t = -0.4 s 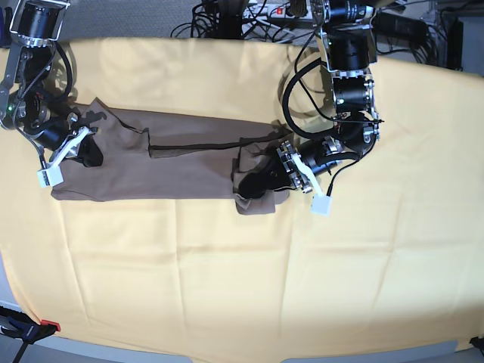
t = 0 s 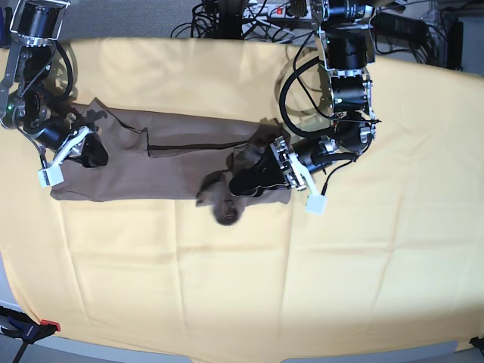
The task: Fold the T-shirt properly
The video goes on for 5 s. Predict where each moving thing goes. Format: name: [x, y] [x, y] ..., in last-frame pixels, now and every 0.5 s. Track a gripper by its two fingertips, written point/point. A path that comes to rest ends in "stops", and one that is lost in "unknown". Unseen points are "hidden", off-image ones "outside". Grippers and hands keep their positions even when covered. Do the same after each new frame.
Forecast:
brown T-shirt: [169, 157] [168, 157] [166, 157] [165, 157] [165, 157] [157, 154] [151, 155] [175, 159] [200, 163] [207, 164] [209, 165]
robot's left gripper: [242, 194]/[233, 191] [209, 176]/[200, 169] [251, 175]/[241, 168] [341, 206]/[332, 200] [412, 218]/[403, 212] [414, 218]/[404, 213] [416, 218]/[406, 213] [414, 216]/[405, 211] [414, 216]/[405, 211] [414, 216]/[405, 211] [410, 215]/[410, 215]
robot's right gripper: [111, 154]/[104, 155] [111, 153]/[103, 156] [104, 169]/[88, 174] [61, 164]/[44, 163] [84, 148]/[74, 145] [70, 150]/[68, 149] [54, 173]/[52, 174] [135, 184]/[133, 186] [225, 174]/[223, 178] [260, 160]/[240, 195] [239, 145]/[229, 163]

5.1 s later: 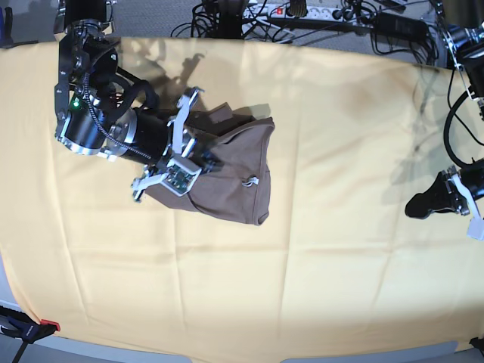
brown T-shirt: [209, 165] [209, 165] [209, 165] [209, 164] [209, 167] [209, 174] [208, 182] [204, 179] stops
robot's left gripper: [410, 215]/[410, 215] [329, 196]/[328, 196] [228, 108]/[228, 107] [228, 122]/[228, 122] [243, 133]/[243, 132] [260, 177]/[260, 177] [253, 221]/[252, 221] [283, 236]/[283, 235] [329, 201]/[329, 200] [352, 96]/[352, 95] outside
robot's right gripper: [227, 162]/[226, 163] [181, 214]/[180, 215] [166, 236]/[165, 237] [183, 208]/[182, 209] [190, 194]/[189, 195] [186, 173]/[185, 174] [176, 135]/[175, 136] [154, 148]/[153, 148] [107, 152]/[107, 153] [91, 68]/[90, 69] outside

